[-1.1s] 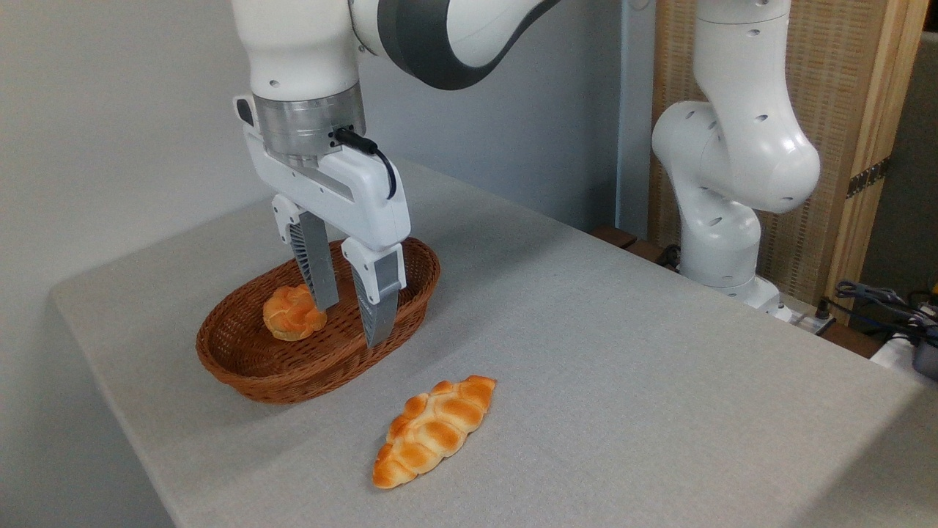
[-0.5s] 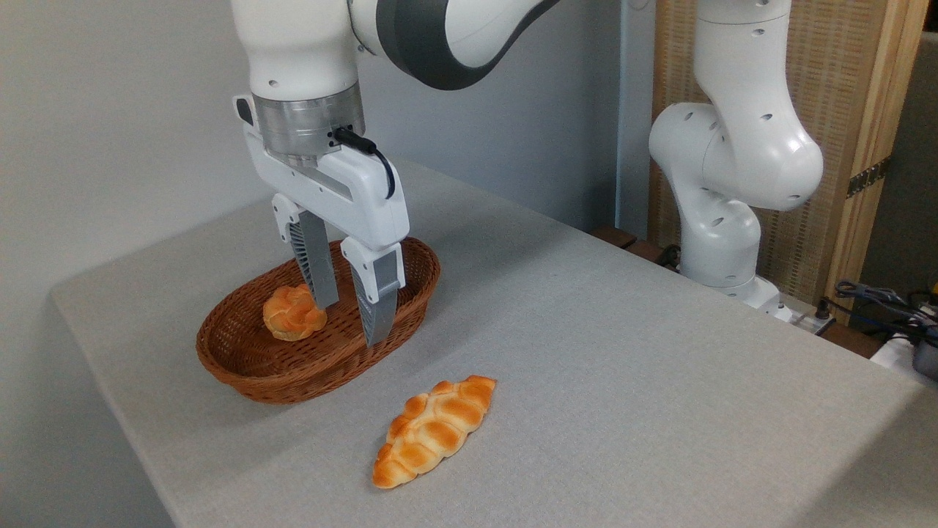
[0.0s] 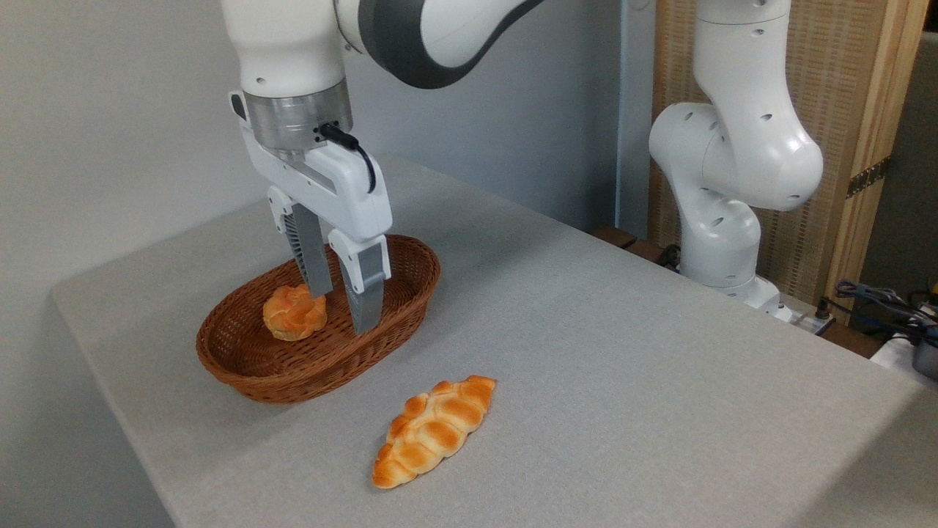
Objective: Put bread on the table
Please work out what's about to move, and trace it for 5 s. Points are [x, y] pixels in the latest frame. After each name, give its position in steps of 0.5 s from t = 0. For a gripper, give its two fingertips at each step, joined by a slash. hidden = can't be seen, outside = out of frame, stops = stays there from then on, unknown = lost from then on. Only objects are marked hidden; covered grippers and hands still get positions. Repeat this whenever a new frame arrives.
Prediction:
round bread roll: [295, 312] [295, 312] [295, 312] [295, 312] [293, 310] [293, 312] [291, 307] [308, 290] [402, 305] [473, 346] [501, 363]
gripper: [319, 295]/[365, 333] [297, 293]/[336, 330] [274, 290]/[306, 327] [280, 298]/[312, 331] [281, 298]/[312, 332] [283, 302]/[309, 330] [287, 302]/[300, 315] [305, 284]/[320, 299] [396, 298]/[413, 315] [461, 336]/[477, 353] [476, 343]/[496, 368]

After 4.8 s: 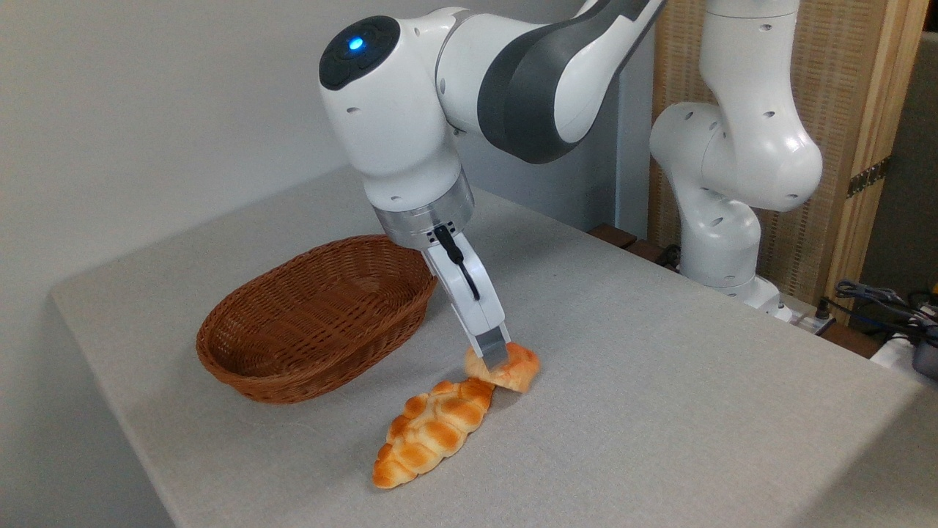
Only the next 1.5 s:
gripper: [482, 351]/[497, 367] [466, 331]/[494, 371] [413, 303]/[446, 344] [381, 286]/[418, 327]

